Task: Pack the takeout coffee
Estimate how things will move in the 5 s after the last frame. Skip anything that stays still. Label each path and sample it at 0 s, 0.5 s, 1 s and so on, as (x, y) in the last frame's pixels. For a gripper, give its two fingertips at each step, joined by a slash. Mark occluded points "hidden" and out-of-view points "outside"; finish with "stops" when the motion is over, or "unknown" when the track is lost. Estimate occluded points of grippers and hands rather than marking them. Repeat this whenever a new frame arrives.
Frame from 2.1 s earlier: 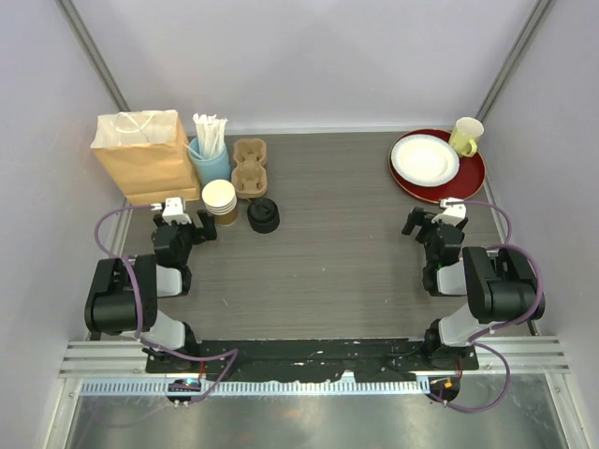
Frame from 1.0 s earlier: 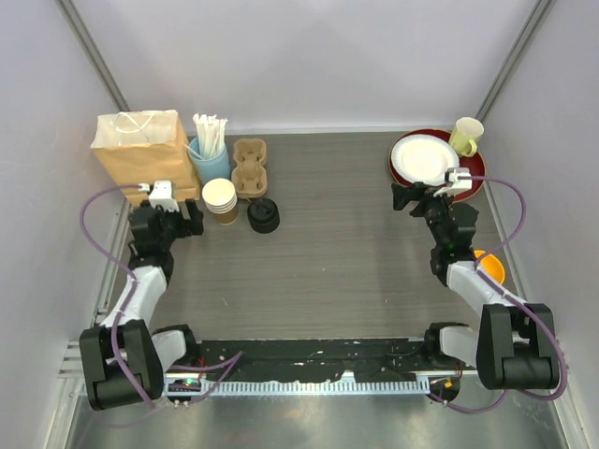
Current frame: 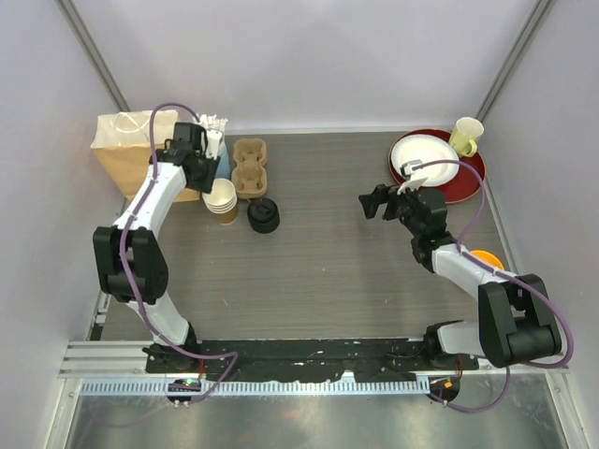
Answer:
brown paper cup: (220, 199) (221, 198) (215, 195) (214, 190) (215, 157) (317, 221) (321, 228) (325, 234) (328, 241) stops
robot's left gripper: (201, 187)/(209, 190) (206, 188)/(207, 188) (200, 184)/(201, 184) (197, 181)/(197, 181) (199, 145)/(200, 145) (310, 205)/(310, 205) (324, 223)/(324, 223) (324, 224)/(325, 226) (298, 187)/(316, 206) (199, 178)/(217, 184) (206, 189)/(212, 191)
robot's right gripper: (361, 196)/(387, 191) (358, 198)/(384, 192) (354, 198)/(379, 191) (346, 200)/(371, 191) (350, 187)/(378, 181) (391, 173)/(422, 177) (392, 177)/(423, 182) (390, 178)/(422, 182) (388, 179)/(419, 182) stops

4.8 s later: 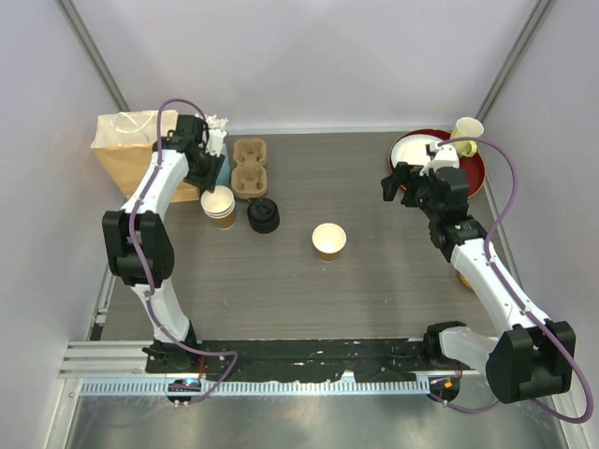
brown paper cup: (219, 206) (222, 202) (222, 197) (222, 199) (219, 194) (235, 182) (258, 196) (276, 225) (285, 243) stops
robot's left gripper: (203, 187)/(213, 190) (209, 189)/(209, 190) (208, 187)/(208, 188) (209, 191)/(209, 191) (208, 195)/(209, 195) (196, 148)/(196, 148) (270, 214)/(270, 215) (279, 225)/(279, 225) (277, 224)/(280, 228) (271, 207)/(282, 220) (261, 199)/(271, 207)
robot's right gripper: (384, 181)/(415, 182) (384, 181)/(415, 182) (384, 181)/(414, 182) (378, 184)/(408, 184) (369, 188)/(397, 186) stops

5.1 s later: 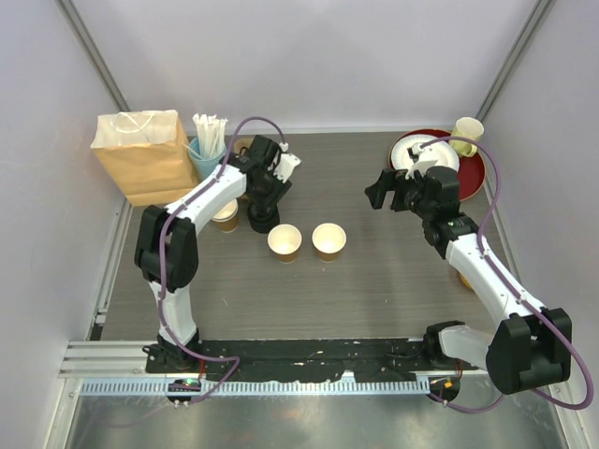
black cup lid: (263, 211) (262, 212) (261, 212) (260, 211) (259, 204) (277, 200) (301, 209) (317, 225) (330, 239) stops
robot's left gripper: (263, 202)/(273, 210) (271, 205)/(277, 210) (271, 208)/(274, 211) (269, 210)/(270, 211) (267, 210)/(268, 211) (278, 204)/(278, 204) (324, 238)/(324, 238) (334, 238)/(334, 238) (335, 244)/(335, 244) stops

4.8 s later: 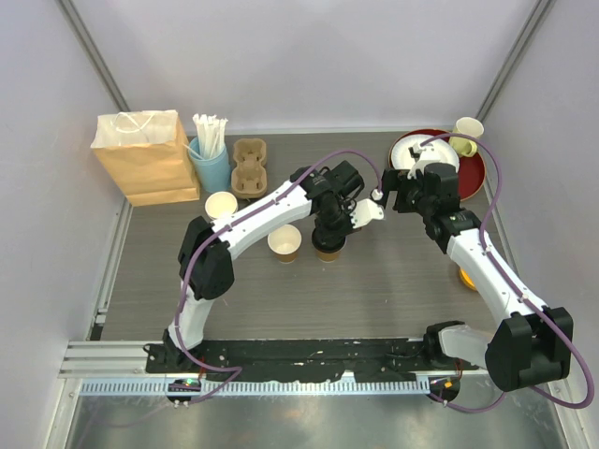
robot's left gripper: (333, 245)/(333, 245) (335, 245)/(335, 245) (334, 242)/(335, 248) (331, 231)/(335, 249) (311, 219)/(312, 220) (326, 229)/(326, 230) (326, 236)/(326, 236) (326, 228)/(326, 228) (322, 236)/(322, 236) (318, 222)/(318, 223) (283, 198)/(283, 198)
robot's right gripper: (373, 194)/(403, 193) (373, 194)/(403, 193) (373, 194)/(403, 193) (372, 193)/(401, 192) (346, 208)/(347, 208) (336, 216)/(336, 216) (336, 230)/(336, 230) (335, 222)/(335, 222) (334, 231)/(335, 231) (332, 223)/(332, 223) (314, 228)/(315, 228)

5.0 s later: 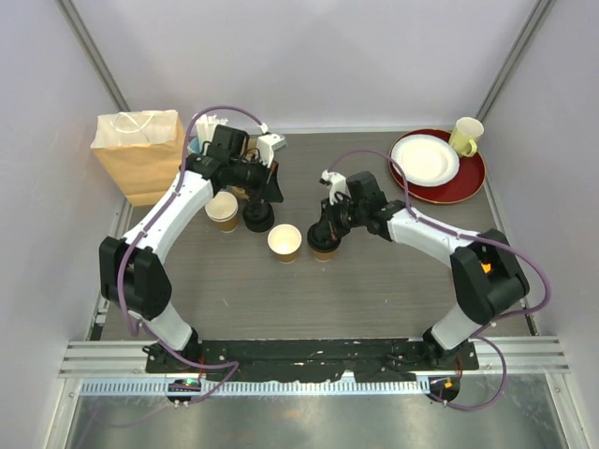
brown paper cup: (323, 242) (323, 242) (323, 242) (323, 242) (323, 242) (327, 243) (337, 244) stops
black cup lid: (323, 237) (323, 237) (323, 237) (323, 237) (323, 237) (327, 238) (338, 238) stops
robot's left gripper: (282, 199)/(283, 199) (283, 200)/(283, 200) (283, 200)/(283, 200) (299, 216)/(306, 220) (301, 217)/(307, 219) (310, 228)/(314, 229) (321, 225)/(327, 227) (311, 232)/(319, 233) (322, 232)/(329, 232) stops
robot's right gripper: (315, 233)/(316, 233) (318, 232)/(318, 232) (309, 236)/(320, 227) (325, 215)/(346, 207) (330, 221)/(349, 218) (331, 226)/(346, 224) (340, 229)/(356, 226) (341, 234)/(358, 233) stops

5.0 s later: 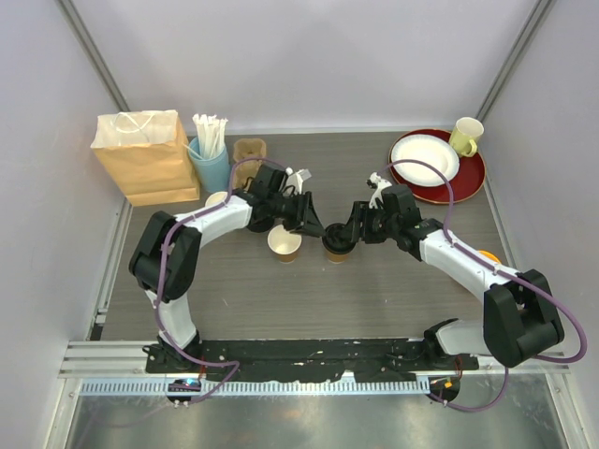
brown paper cup: (338, 244) (338, 244) (340, 243) (342, 242) (343, 242) (349, 246) (347, 250) (352, 255) (359, 257) stops
black cup lid: (339, 239) (339, 238) (341, 237) (343, 237) (344, 237) (344, 242) (345, 242) (352, 250) (360, 253) stops
robot's left gripper: (319, 234)/(325, 232) (318, 233)/(323, 232) (324, 237)/(327, 235) (328, 236)/(329, 235) (329, 236)/(330, 235) (329, 241)/(330, 240) (329, 239)/(329, 239) (329, 236)/(329, 235) (328, 233)/(330, 233) (306, 210)/(315, 211) (304, 209)/(313, 210)
robot's right gripper: (341, 235)/(356, 234) (341, 235)/(356, 234) (342, 234)/(356, 234) (346, 233)/(357, 233) (344, 232)/(358, 232) (340, 228)/(360, 228) (344, 230)/(361, 231) (343, 230)/(361, 230) (348, 232)/(368, 231) (345, 236)/(364, 229) (349, 246)/(370, 238)

